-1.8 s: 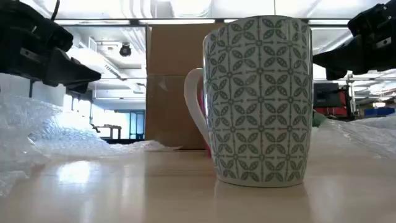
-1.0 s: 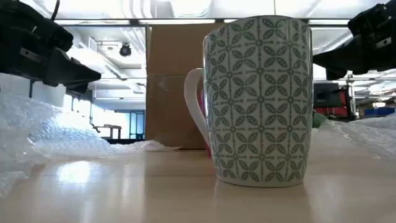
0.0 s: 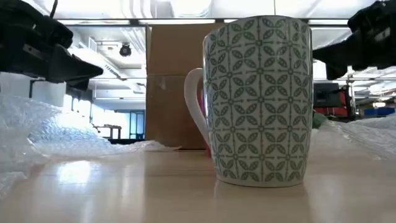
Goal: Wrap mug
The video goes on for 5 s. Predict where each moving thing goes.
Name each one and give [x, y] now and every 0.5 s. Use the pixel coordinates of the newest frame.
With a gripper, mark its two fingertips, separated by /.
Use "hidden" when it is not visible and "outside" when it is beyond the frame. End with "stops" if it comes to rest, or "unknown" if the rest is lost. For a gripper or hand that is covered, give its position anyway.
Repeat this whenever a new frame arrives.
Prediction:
red mug: [234, 121] [234, 121] [234, 121] [234, 121] [234, 121] [234, 121] [234, 121] [233, 107] [254, 31] [277, 4] [304, 10]
left gripper: [103, 71]/[85, 90] [104, 59]/[85, 87] [106, 47]/[85, 84] [110, 45]/[87, 82] [115, 46]/[89, 81] [115, 45]/[90, 80] stops
right gripper: [309, 54]/[328, 79] [310, 35]/[327, 69] [311, 15]/[326, 59] [292, 15]/[305, 42] [260, 32]/[274, 36] [251, 64]/[267, 63] [243, 98]/[251, 95] [242, 93]/[247, 90] [262, 29]/[267, 22] outside [312, 14]/[317, 6]

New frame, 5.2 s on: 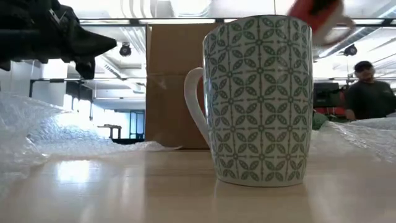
red mug: [316, 14] [351, 71] [314, 86] [280, 97] [250, 110] [226, 120] stops
left gripper: [117, 43]/[92, 79] [128, 50]/[97, 78] [150, 49]/[120, 71] [159, 51]/[128, 71] [163, 54]/[131, 72] [166, 56]/[134, 73] stops
right gripper: [312, 14]/[317, 6] [369, 66]/[360, 59] [328, 79]/[321, 73] [293, 77]/[294, 73] [264, 74]/[275, 72] [256, 77]/[270, 77] [331, 107]/[319, 107] [362, 141]/[348, 136] [362, 141]/[350, 136] [355, 125]/[343, 123] [348, 110]/[337, 109]

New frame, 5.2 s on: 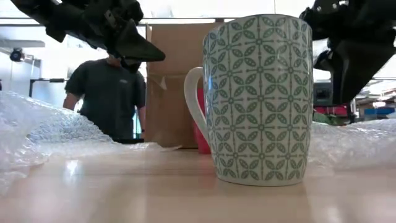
bubble wrap sheet: [353, 145] [353, 145] [353, 145] [353, 146] [353, 146] [353, 144] [350, 110] [343, 79] [331, 81] [322, 82] [321, 84]
left gripper: [165, 57]/[133, 74] [165, 57]/[133, 74] [165, 57]/[133, 74] [165, 57]/[133, 74] [165, 57]/[133, 74] [165, 58]/[133, 74] [165, 58]/[133, 75] [194, 20]/[158, 48] [215, 26]/[189, 52] [232, 31]/[213, 56] [233, 37]/[212, 64]
right gripper: [345, 103]/[334, 104] [347, 124]/[334, 121] [346, 132]/[334, 129] [349, 140]/[334, 136] [348, 144]/[334, 140] [340, 138]/[333, 135] [318, 74]/[312, 71] [291, 14]/[288, 10] [286, 16]/[285, 9] [282, 19]/[283, 7] [289, 19]/[289, 6]

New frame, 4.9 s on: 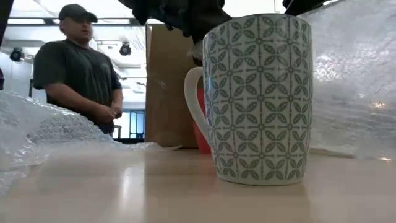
red mug: [226, 120] [226, 120] [226, 120] [226, 120] [226, 120] [226, 120] [226, 120] [226, 120] [226, 120] [226, 120] [270, 99]
bubble wrap sheet: [322, 82] [319, 90] [319, 90] [319, 90] [317, 93] [315, 95] [312, 98] [343, 93] [343, 104] [343, 105] [345, 108]
left gripper: [234, 37]/[213, 63] [230, 38]/[207, 67] [233, 36]/[208, 64] [235, 34]/[209, 62] [210, 29]/[194, 55] [184, 23]/[178, 48] [159, 18]/[163, 42] [158, 38]/[160, 58] [166, 29]/[169, 46] [162, 30]/[165, 45] [162, 29]/[164, 42]
right gripper: [282, 19]/[283, 7] [316, 23]/[314, 2] [334, 35]/[325, 23] [353, 46]/[337, 43] [339, 45]/[327, 42] [326, 44]/[317, 41] [312, 43]/[306, 40] [365, 9]/[356, 3] [311, 38]/[297, 31] [254, 77]/[269, 74] [291, 66]/[298, 62]

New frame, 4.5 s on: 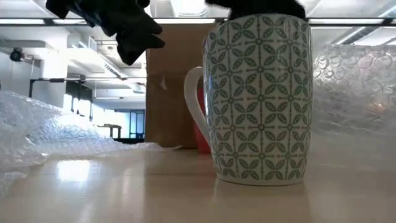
red mug: [226, 120] [270, 99] [313, 78] [358, 74] [361, 113] [331, 91] [355, 69] [369, 91] [384, 113] [374, 114] [376, 117]
bubble wrap sheet: [343, 105] [345, 108] [346, 111] [347, 116] [348, 123] [346, 121] [347, 123] [349, 128] [351, 133] [351, 136] [351, 140]
left gripper: [162, 30]/[165, 45] [162, 29]/[164, 42] [162, 29]/[164, 40] [162, 27]/[164, 37] [165, 23]/[167, 33] [166, 21]/[168, 30] [167, 20]/[168, 30] stops
right gripper: [254, 77]/[269, 74] [291, 66]/[298, 62] [329, 55]/[327, 50] [368, 60]/[361, 54] [372, 102]/[368, 96] [348, 81]/[338, 75] [369, 58]/[361, 52] [383, 78]/[378, 73] [395, 99]/[395, 94] [395, 98]/[388, 93] [392, 93]/[392, 88]

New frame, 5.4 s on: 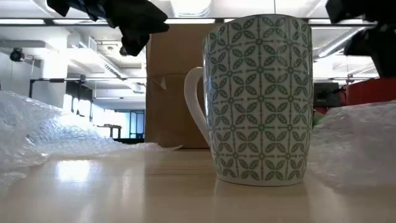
bubble wrap sheet: [351, 144] [351, 146] [351, 147] [351, 148] [351, 149] [351, 150] [351, 151] [351, 152] [351, 152] [351, 152] [352, 158]
left gripper: [168, 17]/[170, 27] [169, 16]/[171, 26] [170, 15]/[172, 26] [173, 17]/[174, 28] [175, 20]/[176, 33] [177, 23]/[178, 37] [177, 25]/[178, 38] stops
right gripper: [390, 90]/[395, 84] [364, 66]/[375, 57] [351, 59]/[343, 59] [343, 74]/[336, 73] [337, 96]/[330, 93] [321, 123]/[313, 117] [327, 108]/[313, 103] [353, 67]/[329, 63] [381, 19]/[356, 12] outside outside

